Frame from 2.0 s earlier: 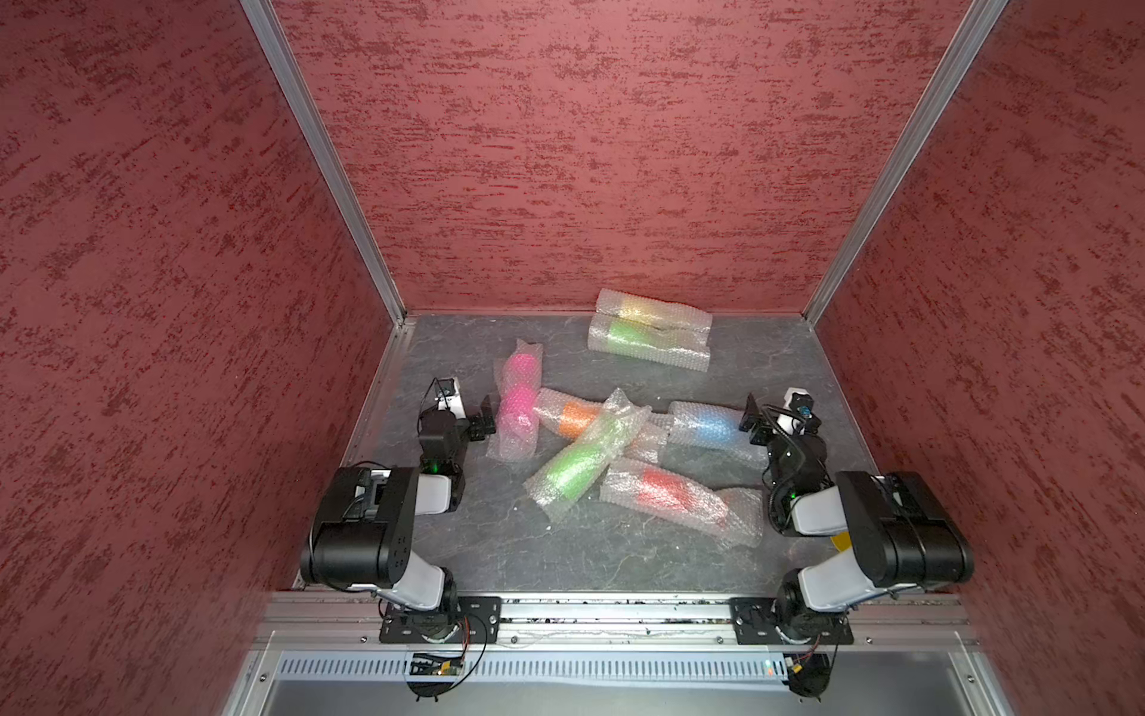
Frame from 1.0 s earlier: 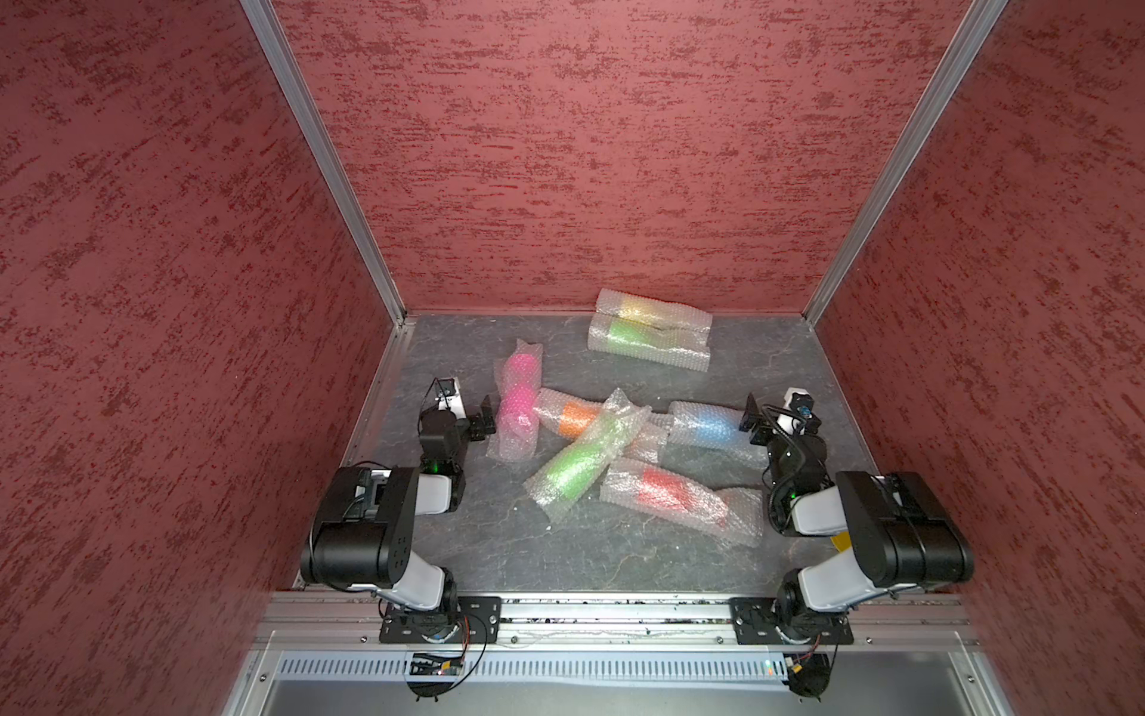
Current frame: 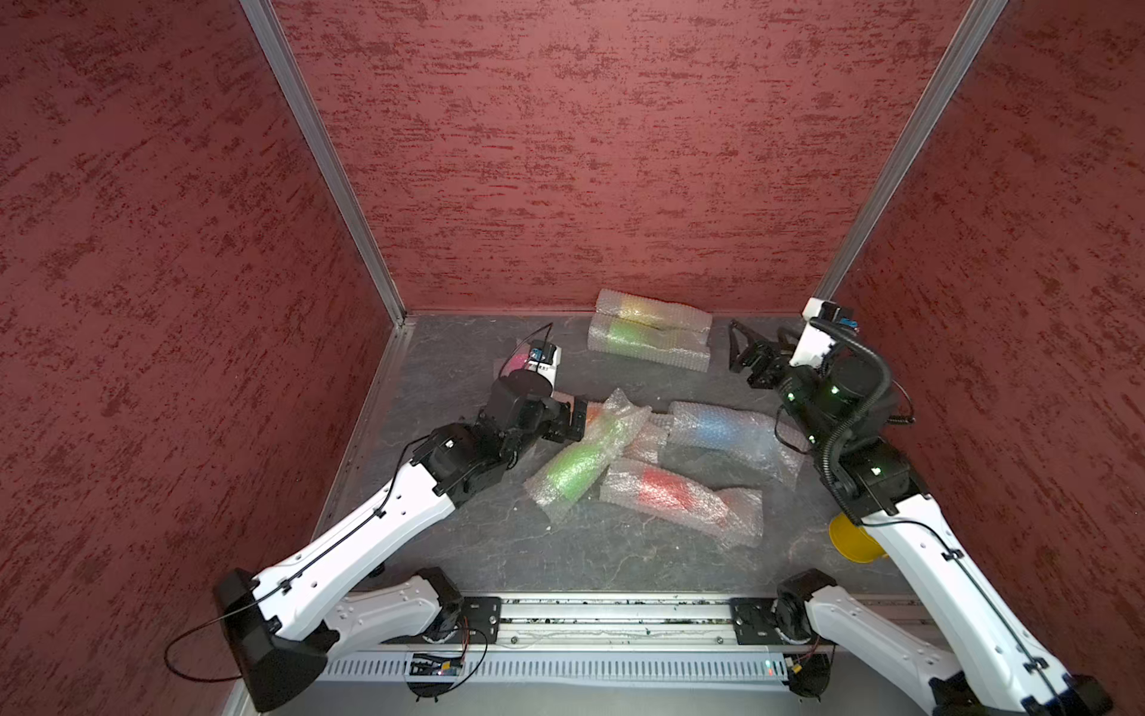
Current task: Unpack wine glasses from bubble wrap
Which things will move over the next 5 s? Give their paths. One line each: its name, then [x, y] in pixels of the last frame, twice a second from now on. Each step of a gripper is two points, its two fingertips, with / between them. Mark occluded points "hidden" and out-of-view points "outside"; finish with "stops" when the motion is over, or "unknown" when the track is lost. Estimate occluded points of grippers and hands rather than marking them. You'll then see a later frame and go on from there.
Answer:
red wine glass: [680, 496] [680, 496] [680, 496] [680, 496] [680, 496] [680, 492] [672, 487] [640, 476] [623, 467] [620, 466] [603, 476]
clear bubble wrap sheet: [683, 501] [683, 501] [683, 501] [683, 501] [682, 499] [682, 495] [674, 490] [644, 480] [626, 473] [624, 470] [605, 480]
bubble-wrapped green glass: [587, 455] [587, 455] [587, 455] [587, 455] [587, 455] [589, 450] [583, 424] [574, 397] [571, 388] stops
bubble-wrapped orange glass: [599, 426] [599, 426] [599, 426] [599, 426] [599, 426] [601, 424] [603, 403] [601, 380] stops
bubble-wrapped pink glass: [517, 399] [517, 399] [517, 399] [517, 399] [517, 399] [517, 399] [515, 377] [510, 353] stops
robot's left gripper: [535, 385]/[585, 397] [511, 446]/[545, 431] [550, 485]/[593, 491] [532, 478]/[574, 474] [564, 498]/[600, 501] [584, 494]/[605, 493] [572, 464]/[591, 459] [567, 419]/[588, 408] [546, 415]/[574, 397] [541, 453]/[574, 442] [518, 453]/[551, 440]
robot's right gripper: [734, 322]/[780, 328] [660, 385]/[698, 376] [640, 479]/[671, 442] [676, 530]/[690, 485] [675, 510]/[685, 479] [689, 500]/[700, 472] [679, 496]/[690, 467] [639, 474]/[656, 445] [615, 474]/[641, 454] [621, 476]/[646, 455] [596, 477]/[614, 475]

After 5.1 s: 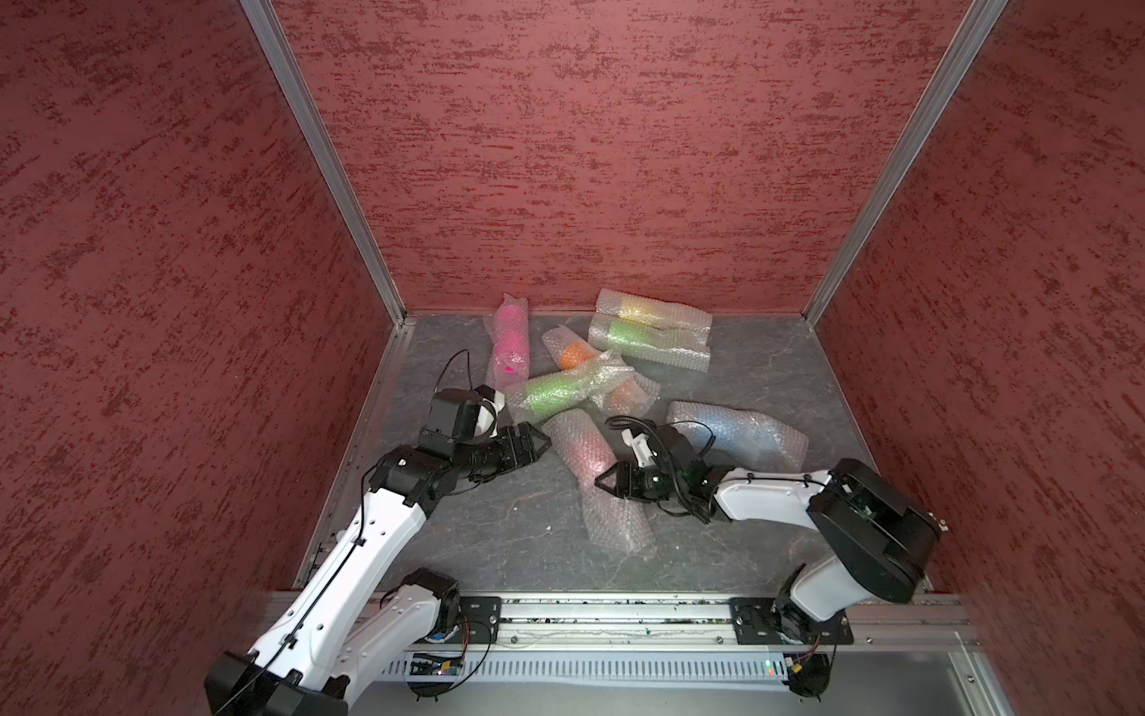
red wine glass: [598, 480] [590, 482] [587, 484] [583, 488] [589, 486] [598, 482] [608, 477] [618, 476] [628, 480] [636, 484] [638, 486]
clear bubble wrap sheet: [599, 483] [592, 485] [589, 488] [583, 492] [589, 489] [598, 484] [608, 479] [618, 478] [628, 482] [637, 486] [643, 491]
robot's left gripper: [517, 456]/[550, 442] [523, 467]/[553, 452] [522, 480]/[552, 465] [510, 480]/[542, 463] [510, 479]/[542, 462] [534, 497]/[566, 481] [561, 492]/[593, 480] [597, 473]/[628, 467] [605, 483]/[634, 477] [605, 472]/[630, 463] [585, 481]/[612, 472]
robot's right gripper: [595, 482]/[610, 485] [607, 459]/[628, 467] [613, 453]/[627, 451] [578, 488]/[591, 483] [594, 482]/[605, 477] [632, 484]/[642, 483] [613, 499]/[623, 500] [636, 477]/[655, 478] [648, 467]/[672, 467] [638, 468]/[649, 468] [656, 488]/[661, 488]

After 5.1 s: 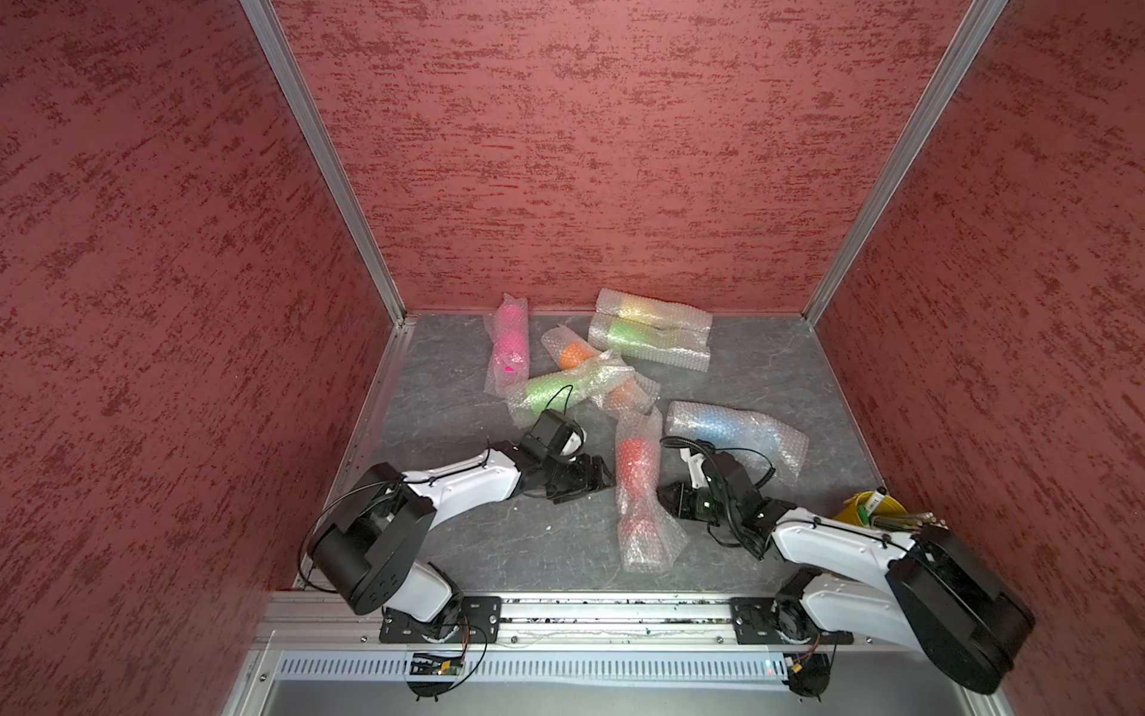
robot's left gripper: [587, 492]/[615, 483] [603, 494]/[631, 487] [606, 492]/[633, 485] [607, 492]/[634, 485] [600, 481]/[630, 473] [605, 487]/[634, 481] [615, 494]/[631, 490] [611, 489]/[617, 487] [599, 492]/[612, 487] [618, 490]/[643, 489] [617, 497]/[638, 497]
robot's right gripper: [655, 494]/[660, 495] [650, 464]/[663, 465] [638, 481]/[658, 477] [640, 483]/[653, 479] [650, 476]/[651, 476] [643, 473]/[644, 473] stops

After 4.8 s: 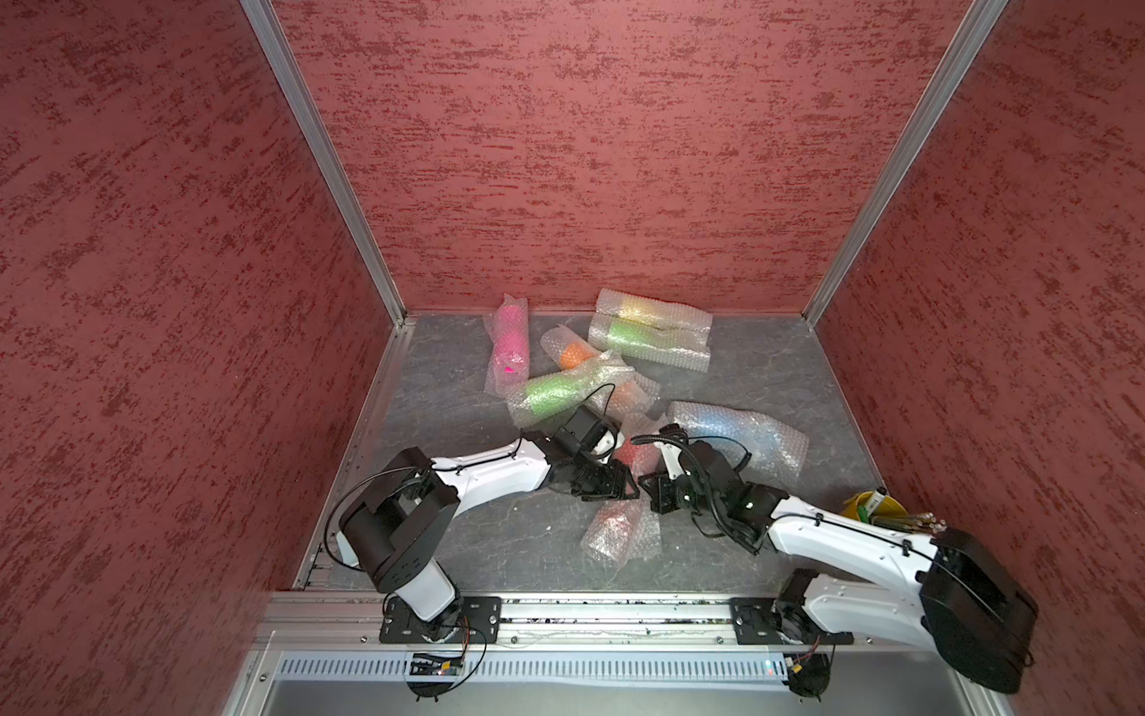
red wine glass: [624, 485] [624, 485] [618, 482] [606, 481] [602, 484] stops
robot's left gripper: [617, 496]/[639, 496] [621, 498]/[629, 498] [613, 490]/[614, 490] [595, 496]/[596, 496] [571, 495]/[589, 490] [597, 463]/[620, 463] [572, 487]/[594, 482] [552, 491]/[573, 481] [552, 461]/[582, 448] [562, 465]/[605, 457] [573, 460]/[616, 454]
robot's right gripper: [639, 480]/[639, 480] [640, 482]/[640, 482] [646, 477]/[647, 477] [663, 478]/[664, 478] [676, 474]/[676, 474] [672, 470]/[673, 470] [683, 474]/[684, 474] [690, 485]/[704, 488] [686, 445]/[719, 452] [680, 450]/[714, 455] [683, 465]/[716, 468]

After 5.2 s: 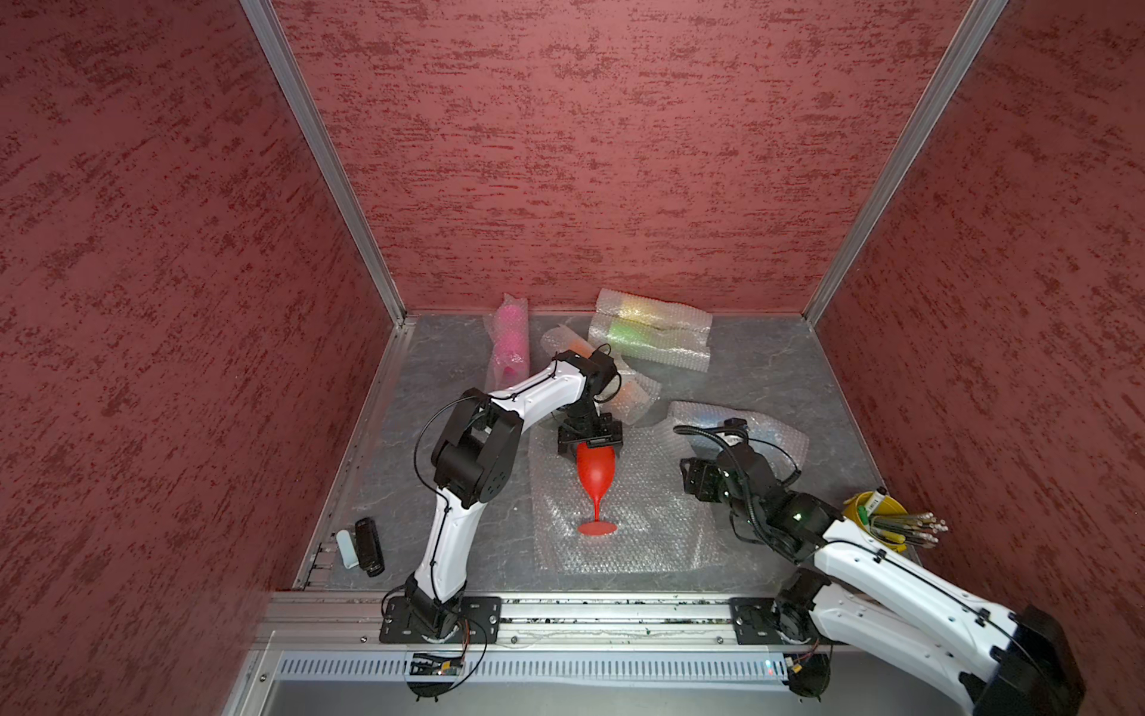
red wine glass: [596, 485] [594, 487] [566, 449] [537, 412] [487, 372] [452, 360] [444, 363] hidden hidden hidden [442, 365]
robot's left gripper: [579, 462]/[618, 456] [580, 463]/[612, 459] [572, 437]/[605, 435] [521, 390]/[553, 390] [463, 349]/[493, 344] [425, 343]/[455, 333] [417, 348]/[452, 338] [410, 355]/[451, 340] [398, 308]/[447, 290] [518, 352]/[569, 352] [529, 421]/[554, 383]
robot's right gripper: [682, 462]/[715, 466] [682, 459]/[714, 463] [687, 452]/[718, 455] [682, 448]/[712, 448] [674, 442]/[703, 441] [670, 439]/[699, 438] [670, 439]/[699, 436] [670, 438]/[701, 435] [677, 424]/[711, 421] [674, 395]/[715, 389] [667, 399]/[706, 399]

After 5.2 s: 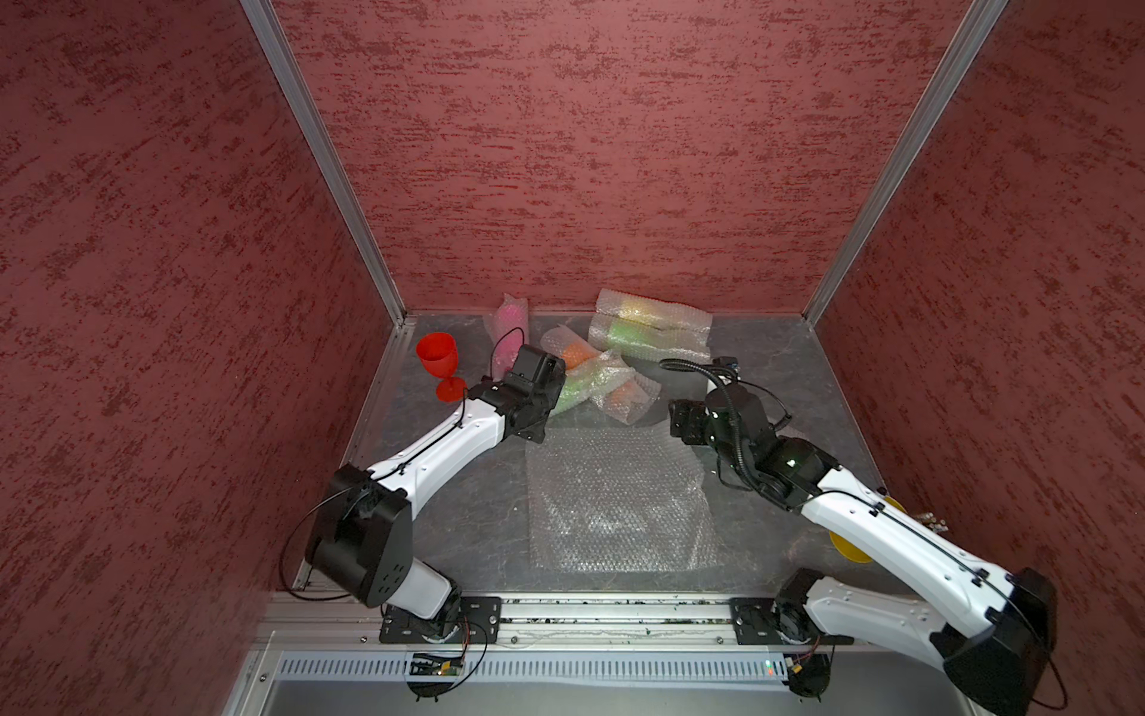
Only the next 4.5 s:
bubble-wrapped green glass: [571, 388] [571, 388] [570, 388] [569, 387] [565, 372] [574, 372] [623, 415] [642, 451] [649, 470] [645, 477]
robot's left gripper: [540, 423]/[555, 381] [550, 421]/[553, 378] [552, 412]/[550, 373] [551, 404]/[549, 374] [541, 389]/[542, 356] [535, 371]/[551, 343] [597, 398]/[622, 392] [626, 445]/[644, 441] [627, 448]/[641, 443] [619, 463]/[641, 452]
robot's right gripper: [672, 402]/[710, 404] [682, 406]/[720, 409] [681, 407]/[720, 408] [682, 407]/[720, 408] [688, 405]/[727, 407] [701, 399]/[741, 401] [686, 418]/[722, 417] [661, 464]/[683, 461] [657, 471]/[663, 470] [654, 481]/[654, 481]

